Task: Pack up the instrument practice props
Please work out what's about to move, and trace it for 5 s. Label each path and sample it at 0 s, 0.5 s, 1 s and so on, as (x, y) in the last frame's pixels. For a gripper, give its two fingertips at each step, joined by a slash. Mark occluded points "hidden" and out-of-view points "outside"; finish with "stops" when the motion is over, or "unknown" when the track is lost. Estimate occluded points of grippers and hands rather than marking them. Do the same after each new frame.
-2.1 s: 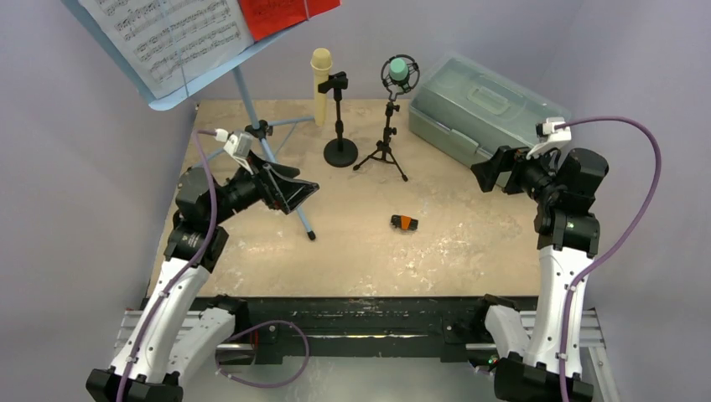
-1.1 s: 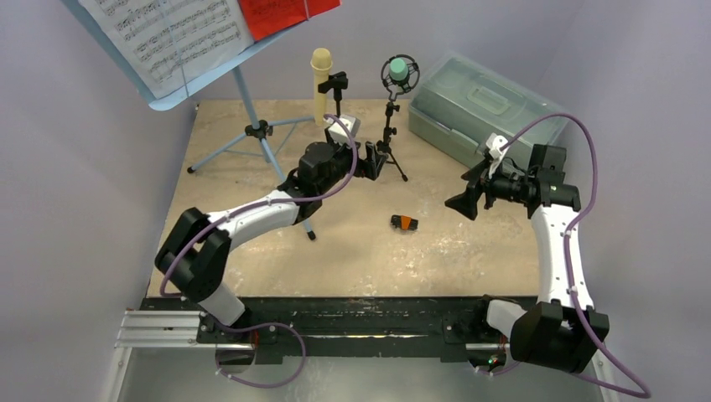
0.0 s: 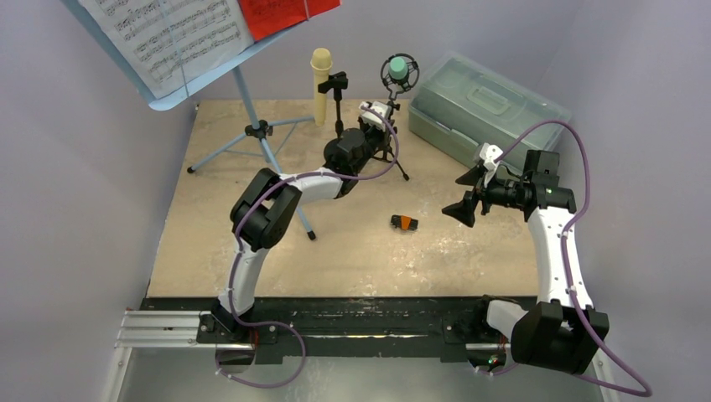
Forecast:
mint green microphone: (399, 72) (397, 75) (384, 90) (374, 116) (378, 146) (383, 166) (380, 175) stops
black tripod microphone stand with shock mount: (389, 115) (381, 121) (367, 138) (358, 163) (362, 192) (365, 208) stops
robot's left gripper: (392, 119)/(394, 119) (386, 124)/(388, 125) (369, 136)/(371, 137) (364, 170)/(365, 171) (366, 201)/(367, 202) (369, 211)/(371, 212) (362, 214)/(367, 219) (350, 209)/(365, 225) (343, 205)/(363, 225) (344, 189)/(365, 216) (357, 174)/(378, 203)
robot's right gripper: (442, 209)/(455, 182) (443, 209)/(455, 182) (442, 211)/(455, 184) (442, 213)/(454, 186) (442, 218)/(452, 190) (441, 220)/(452, 192) stops

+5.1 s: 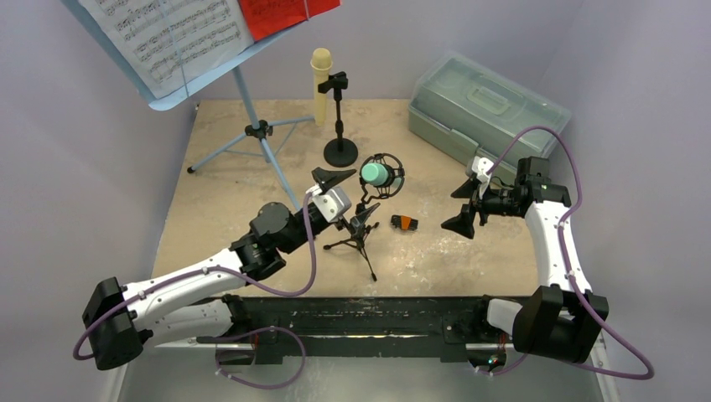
mint green microphone: (380, 175) (380, 175) (380, 175) (379, 175) (371, 172) (359, 170) (347, 167) (332, 165) (338, 164) (365, 168) (385, 168)
robot's left gripper: (358, 173)/(379, 202) (366, 168)/(385, 193) (371, 163)/(388, 183) (375, 164)/(386, 178) (362, 159)/(375, 173) (349, 155)/(362, 169) (332, 153)/(346, 167) (311, 150)/(324, 163) (307, 146)/(320, 158) (342, 146)/(352, 155) (362, 147)/(372, 154)

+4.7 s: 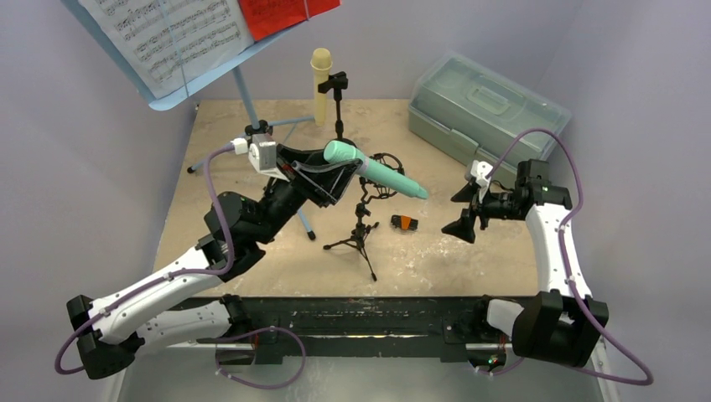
mint green microphone: (374, 170) (391, 168) (407, 171) (424, 173) (436, 174) (446, 171) (461, 169) (474, 186) (489, 207) (501, 219) (507, 223)
robot's left gripper: (349, 150)/(359, 158) (368, 147)/(379, 155) (398, 149)/(408, 157) (419, 156)/(427, 164) (419, 157)/(428, 165) (369, 152)/(391, 178) (341, 180)/(365, 206) (326, 186)/(352, 209) (318, 187)/(346, 208) stops
robot's right gripper: (442, 228)/(451, 200) (454, 212)/(468, 179) (449, 218)/(460, 184) (442, 218)/(448, 187) (442, 207)/(444, 197) (454, 203)/(458, 193) (465, 197)/(471, 189) (475, 210)/(484, 205) (490, 227)/(499, 224) (500, 238)/(512, 236) (499, 237)/(524, 232)

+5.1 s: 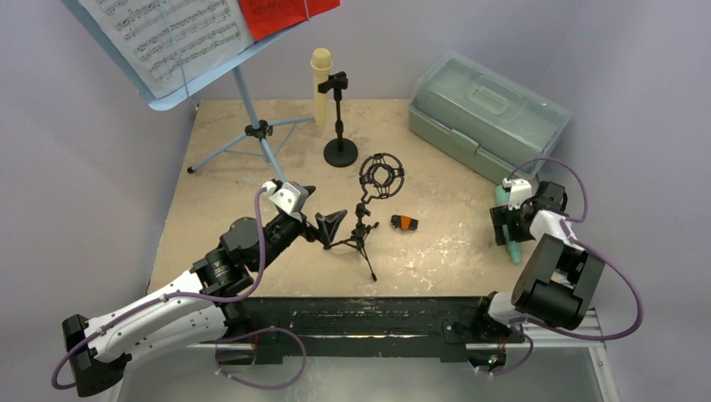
robot's left gripper: (317, 189)/(346, 209) (318, 189)/(347, 210) (321, 190)/(349, 212) (332, 198)/(358, 222) (342, 208)/(365, 234) (343, 216)/(365, 242) (346, 216)/(367, 243) (349, 215)/(369, 242) (357, 218)/(373, 239) (362, 209)/(369, 216) (366, 212)/(367, 213)
robot's right gripper: (498, 238)/(524, 233) (496, 221)/(524, 212) (480, 215)/(503, 203) (452, 223)/(465, 200) (444, 233)/(454, 205) (443, 234)/(453, 207) (443, 235)/(453, 207) stops

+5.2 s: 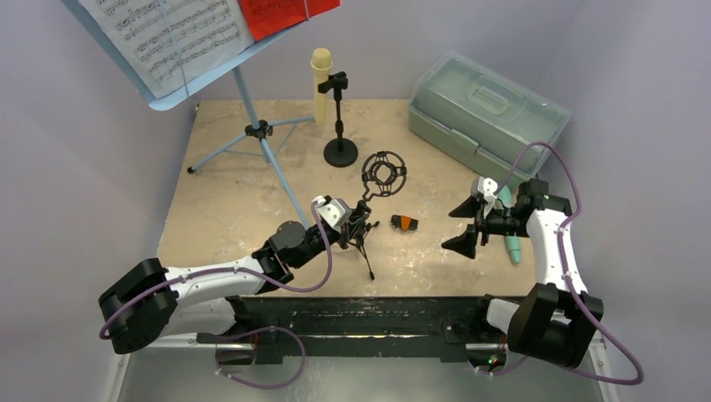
black tripod microphone stand with shock mount: (366, 211) (363, 207) (367, 196) (366, 195) (366, 194) (367, 191) (369, 192) (372, 194) stops
robot's left gripper: (366, 212)/(368, 213) (364, 207)/(365, 208) (365, 195)/(367, 196) (363, 195)/(364, 195) (362, 195)/(363, 195) (364, 190)/(365, 191) (366, 190)/(367, 191) (369, 193)/(371, 194) (367, 193)/(369, 194) (368, 198)/(369, 198) (373, 197)/(375, 197)
robot's right gripper: (442, 243)/(449, 215) (436, 234)/(441, 208) (423, 221)/(424, 204) (409, 219)/(415, 200) (392, 216)/(398, 206) (380, 214)/(384, 209) (377, 213)/(381, 210) (377, 210)/(378, 209) (376, 210)/(377, 209) (379, 216)/(378, 212) (391, 230)/(390, 201)

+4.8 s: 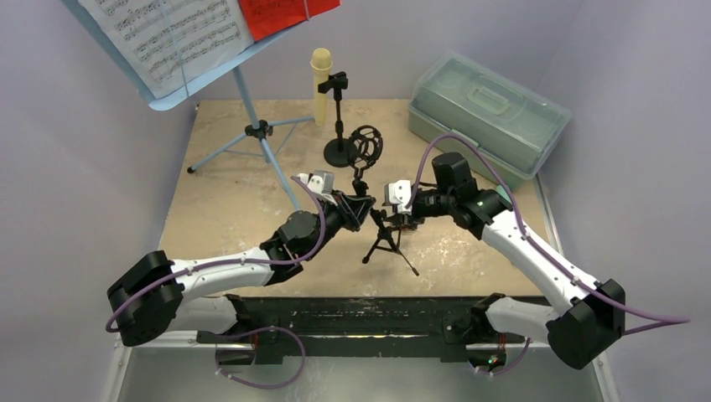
robot's left gripper: (372, 197)/(374, 198) (370, 200)/(371, 200) (370, 196)/(371, 197) (371, 196)/(372, 196) (370, 195)/(371, 195) (363, 194)/(364, 194) (366, 194)/(368, 194) (372, 195)/(373, 195) (374, 196)/(375, 197) (374, 198)/(376, 198) (385, 202)/(390, 205)
robot's right gripper: (384, 219)/(383, 206) (402, 230)/(404, 198) (391, 210)/(398, 202) (375, 216)/(381, 215) (377, 215)/(377, 215) (375, 216)/(375, 212) (380, 225)/(382, 198) (388, 246)/(388, 220) (378, 239)/(379, 219) (375, 233)/(375, 228) (384, 229)/(384, 223)

